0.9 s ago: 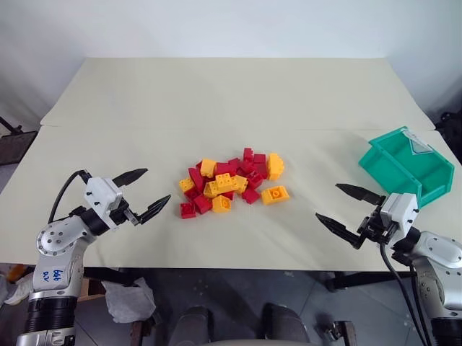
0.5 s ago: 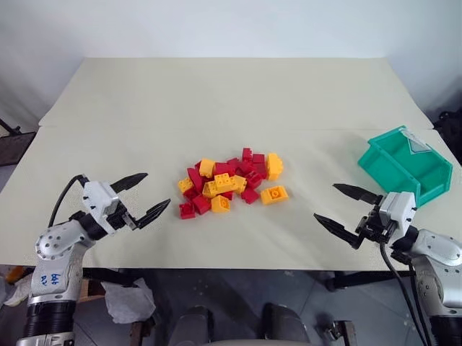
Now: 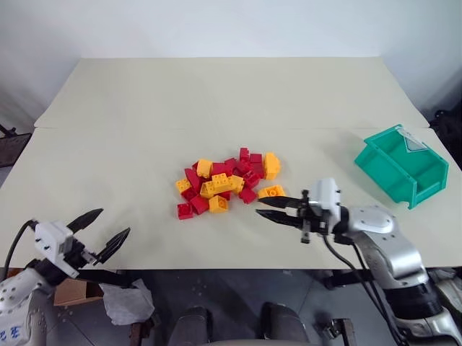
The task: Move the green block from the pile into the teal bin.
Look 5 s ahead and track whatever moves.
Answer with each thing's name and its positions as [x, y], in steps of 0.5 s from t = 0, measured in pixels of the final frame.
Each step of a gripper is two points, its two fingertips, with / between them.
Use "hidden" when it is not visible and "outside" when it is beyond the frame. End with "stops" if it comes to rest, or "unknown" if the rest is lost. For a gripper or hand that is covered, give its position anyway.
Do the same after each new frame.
long yellow brick: [221, 184] [218, 184] [217, 184] [215, 172] [213, 159] stops
square yellow block: [236, 184] [233, 184] [232, 184] hidden [227, 183] stops
left gripper: [103, 209]/[131, 228] [122, 200]/[147, 222] [136, 195]/[160, 220] [137, 207]/[161, 232] [144, 200]/[168, 226] [146, 202]/[169, 227] [143, 197]/[166, 222] [146, 192]/[168, 218] [152, 189]/[173, 217] [156, 189]/[177, 216] [157, 190]/[179, 217]
right gripper: [258, 200]/[256, 210] [262, 204]/[261, 210] [246, 207]/[246, 210] [203, 177]/[204, 180] [204, 171]/[205, 174] [235, 185]/[235, 187] [281, 168]/[277, 178] [324, 165]/[311, 186] [295, 165]/[282, 192] [228, 167]/[222, 191] [211, 169]/[205, 188]

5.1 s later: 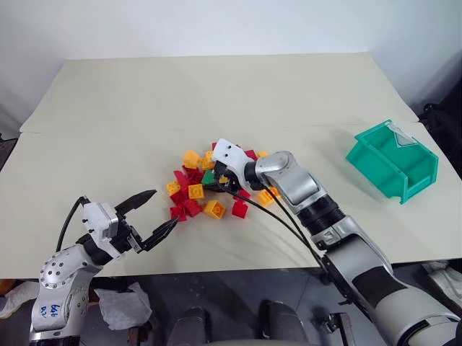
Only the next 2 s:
green block: [209, 178] [271, 136] [423, 130] [426, 156] hidden
left gripper: [157, 190]/[179, 217] [183, 180]/[204, 210] [238, 172]/[248, 208] [225, 169]/[240, 203] [184, 169]/[202, 199]
right gripper: [210, 169]/[204, 187] [275, 127]/[263, 146] [430, 125]/[406, 135] [427, 149]/[399, 146] [385, 141]/[356, 170]

